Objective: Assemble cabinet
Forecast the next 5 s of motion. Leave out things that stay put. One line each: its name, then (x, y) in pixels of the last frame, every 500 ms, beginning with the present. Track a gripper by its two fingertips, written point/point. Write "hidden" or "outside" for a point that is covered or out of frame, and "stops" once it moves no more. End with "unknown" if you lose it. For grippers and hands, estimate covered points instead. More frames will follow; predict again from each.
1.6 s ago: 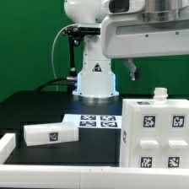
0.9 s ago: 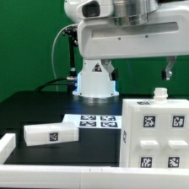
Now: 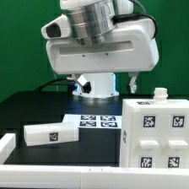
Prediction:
white rectangular cabinet top: (51, 134) (51, 134) (51, 134) (51, 134) (51, 134) (51, 134) (51, 134) (52, 134) (52, 132) (54, 123) (57, 109)
gripper: (89, 92)/(127, 92) (69, 97)/(101, 97) (51, 102)/(72, 106) (46, 106)/(62, 110) (37, 109)/(50, 117) (27, 118)/(39, 127) (30, 124)/(40, 135) (31, 128)/(41, 139) (33, 130)/(39, 138) (34, 115)/(43, 120) (38, 109)/(48, 113)

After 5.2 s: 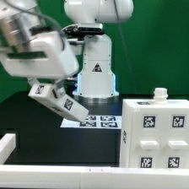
white rectangular cabinet top: (58, 103) (58, 114) (67, 125) (72, 129) (75, 131) stops
gripper: (38, 99)/(53, 101) (43, 100)/(62, 102) (56, 110)/(78, 112) (66, 113)/(88, 115) (62, 113)/(92, 116) (54, 107)/(88, 109) (56, 99)/(89, 100) (41, 105)/(74, 109) (40, 114)/(74, 118) (47, 118)/(85, 120) (46, 114)/(80, 119)

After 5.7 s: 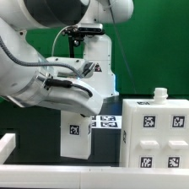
white rectangular cabinet top: (76, 128) (77, 128) (78, 128) (79, 128) (80, 127) (80, 126) (74, 113) (69, 109) (87, 97) (118, 80) (137, 72)
gripper: (52, 108)/(85, 114) (58, 111)/(93, 115) (60, 112)/(95, 115) (60, 121)/(97, 117) (64, 121)/(91, 118) (65, 121)/(90, 118) (57, 112)/(85, 109) (49, 106)/(77, 101) (89, 73)/(121, 68) (96, 70)/(129, 65) (126, 63)/(160, 57)

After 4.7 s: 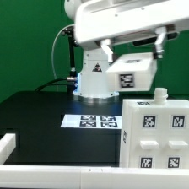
white rectangular cabinet top: (132, 72) (141, 72) (160, 79) (160, 83) (160, 83) (168, 81) (161, 85) (155, 88) (154, 89) stops
white cabinet body with doors: (158, 138) (158, 138) (158, 138) (159, 138) (159, 138) (158, 138) (156, 138) (154, 139) stops
gripper: (121, 63)/(155, 57) (130, 64)/(163, 57) (149, 74)/(182, 68) (146, 75)/(179, 70) (147, 75)/(180, 70) (155, 73)/(187, 68) (141, 78)/(173, 74) (142, 82)/(174, 79) (137, 83)/(179, 79) (138, 82)/(184, 75) (126, 87)/(173, 83)

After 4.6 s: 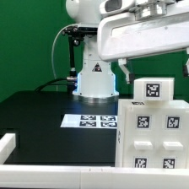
white rectangular cabinet top: (154, 89) (153, 89) (153, 89) (155, 89) (157, 88) (159, 89) (160, 90) stops
white cabinet body with doors: (153, 139) (153, 139) (153, 139) (153, 139) (153, 139) (155, 139) (157, 139) stops
gripper: (134, 83)/(181, 77) (126, 87)/(173, 83) (130, 88)/(174, 84) (138, 87)/(167, 85) (150, 87)/(164, 87) (162, 87)/(163, 88) (167, 87)/(159, 88) (167, 79)/(166, 81) (160, 75)/(181, 73) (150, 68)/outside (144, 69)/outside

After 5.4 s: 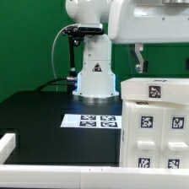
white rectangular cabinet top: (160, 90) (160, 90) (160, 90) (160, 90) (165, 91) (162, 92) (163, 91) (164, 91) stops
white cabinet body with doors: (157, 139) (157, 139) (157, 139) (157, 139) (160, 139) (162, 140) stops
gripper: (146, 71)/(187, 69) (156, 76)/(179, 74) (153, 86)/(173, 83) (153, 85)/(172, 84) (147, 85)/(180, 87) (147, 86)/(181, 89) (154, 87)/(172, 89) (161, 87)/(167, 87) (162, 88)/(164, 87) (156, 77)/(174, 77) (147, 74)/(185, 75)

